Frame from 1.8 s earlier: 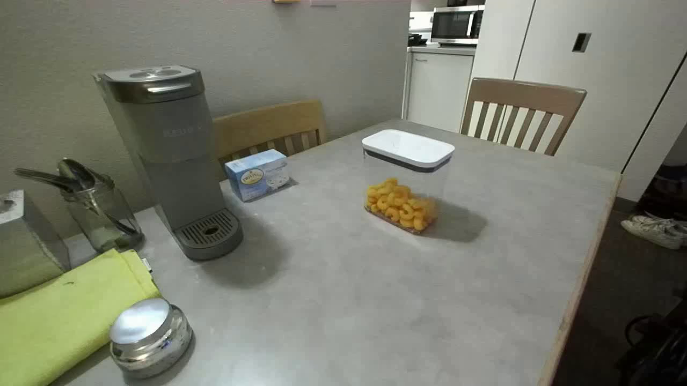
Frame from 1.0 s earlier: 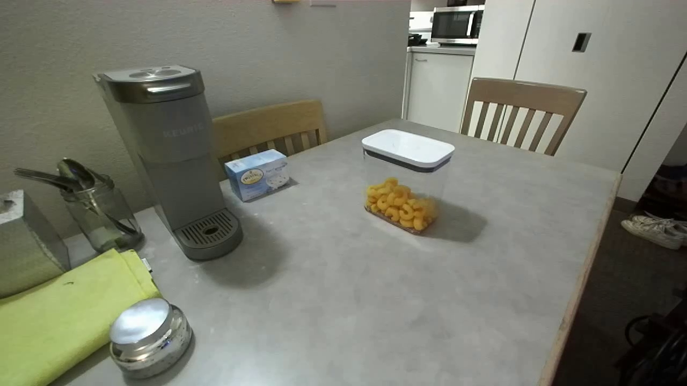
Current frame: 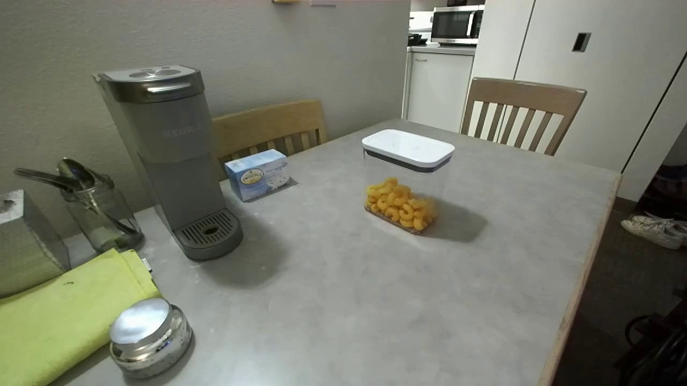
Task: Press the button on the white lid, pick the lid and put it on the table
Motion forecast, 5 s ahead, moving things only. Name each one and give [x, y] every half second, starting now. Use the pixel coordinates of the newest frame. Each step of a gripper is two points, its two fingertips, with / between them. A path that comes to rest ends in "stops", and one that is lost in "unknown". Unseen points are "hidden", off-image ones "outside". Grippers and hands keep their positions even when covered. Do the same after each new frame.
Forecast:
gripper: outside outside outside outside outside outside outside [449, 10]/[413, 18] [427, 31]/[405, 37] [408, 37]/[405, 37] [405, 34]/[405, 34]

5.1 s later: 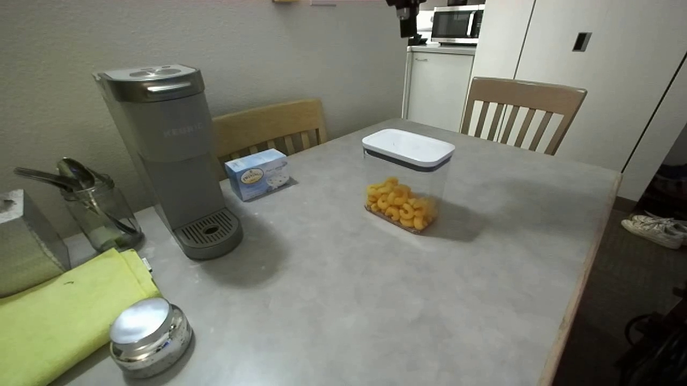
gripper: [410, 39]/[409, 39] [443, 71]/[442, 71] [445, 86]/[445, 86] [444, 87]/[444, 87] [444, 87]/[444, 87] [422, 98]/[422, 99] [412, 122]/[412, 122] [412, 139]/[412, 139] [412, 144]/[412, 144] stops

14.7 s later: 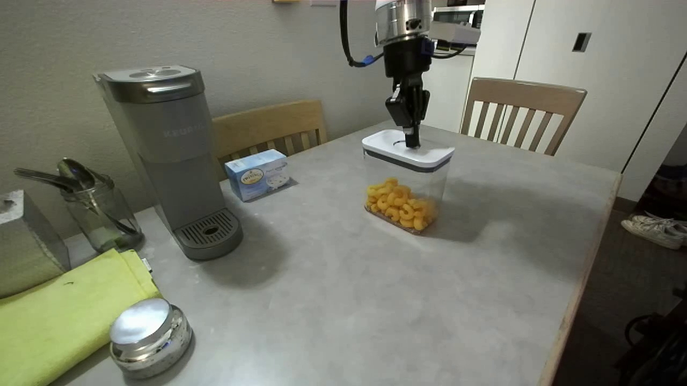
gripper: [413, 146]/[412, 146] [413, 146]/[412, 146] [413, 146]/[412, 146] [413, 146]/[412, 146] [413, 146]/[412, 146] [405, 138]/[402, 139] [378, 117]/[378, 117] [378, 89]/[366, 92] [396, 97]/[376, 103] [408, 117]/[388, 124] [412, 127]/[392, 134]

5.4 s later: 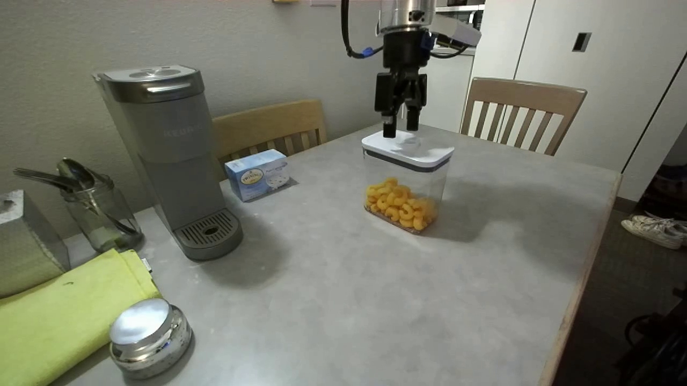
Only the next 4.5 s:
white push-button lid: [408, 149] [408, 149] [406, 150] [402, 153] [398, 156] stops
clear container with yellow snacks: [405, 189] [405, 189] [403, 190] [399, 194] [396, 198] stops
gripper: [411, 130]/[391, 138] [412, 138]/[393, 145] [406, 139]/[396, 143] [401, 139]/[399, 140] [404, 138]/[397, 141] [408, 126]/[390, 133] [406, 121]/[386, 130] [408, 137]/[389, 148] stops

